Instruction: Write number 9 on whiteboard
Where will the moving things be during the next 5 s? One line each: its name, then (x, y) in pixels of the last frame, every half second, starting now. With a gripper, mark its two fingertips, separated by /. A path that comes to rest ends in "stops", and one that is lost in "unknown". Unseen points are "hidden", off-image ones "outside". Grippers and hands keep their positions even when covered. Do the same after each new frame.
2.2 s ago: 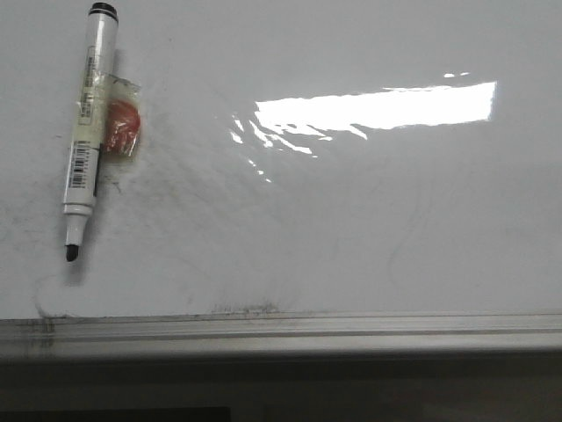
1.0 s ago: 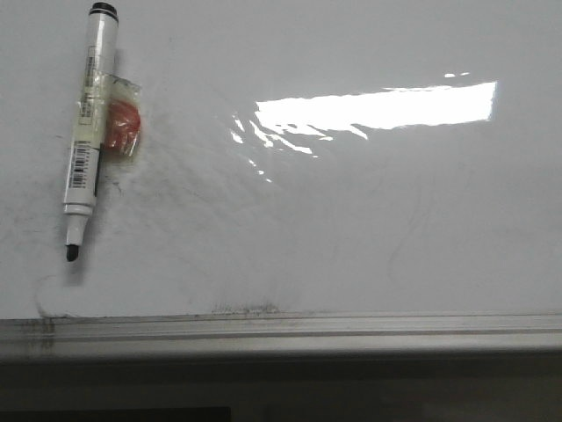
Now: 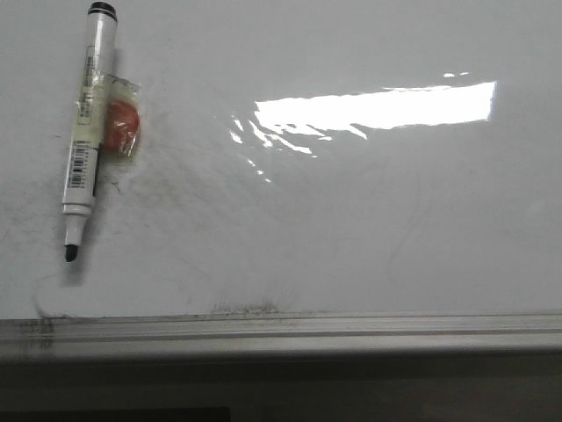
white marker with taped red magnet: (91, 128) (91, 128) (91, 128) (91, 128) (91, 128) (98, 127) (110, 126) (179, 113) (234, 110) (247, 107) (255, 90)
left gripper: outside outside outside outside (104, 143)/(88, 139) (116, 153)/(99, 147) (125, 161)/(108, 153) (181, 161)/(162, 141) (223, 169)/(203, 138) (232, 170)/(212, 134) (212, 127)/(186, 96)
right gripper: outside outside outside outside outside outside outside outside (362, 16)/(410, 37) (299, 35)/(350, 57) (263, 33)/(311, 54)

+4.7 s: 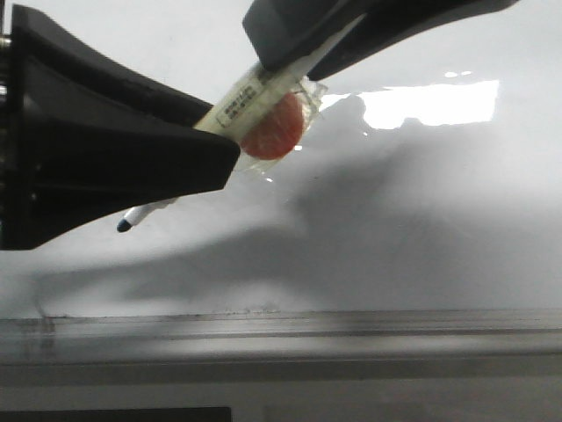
white marker with taped red magnet: (248, 104) (259, 81) (301, 33) (308, 0) (341, 18) (322, 91) (202, 89) (168, 82) (183, 88) (138, 68) (87, 70)
left gripper: (233, 167)/(213, 130) (198, 101)/(167, 73) (107, 38)/(80, 26) (44, 0)/(22, 0) (45, 0)/(23, 0) (76, 32)/(52, 25) (190, 164)/(152, 125) (191, 184)/(136, 135) (189, 187)/(149, 143) (159, 151)/(130, 132) (116, 137)/(92, 131)
right gripper: (256, 47)/(310, 70) (267, 24)/(311, 42) outside outside outside (328, 28)/(371, 47) (204, 22)/(253, 44) (176, 10)/(226, 32) (187, 18)/(238, 40) (229, 4)/(255, 22) (240, 0)/(258, 18)

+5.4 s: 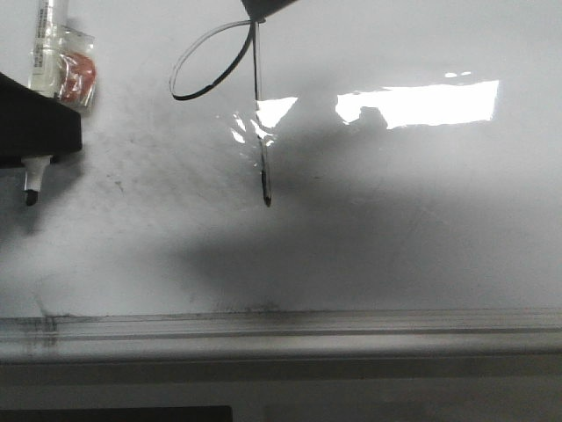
white marker with taped red magnet: (48, 76) (52, 98) (55, 116) stops
left gripper: (81, 132)/(60, 134) (91, 149)/(65, 150) (89, 142)/(60, 142) (40, 39)/(18, 35) outside outside outside outside outside outside outside

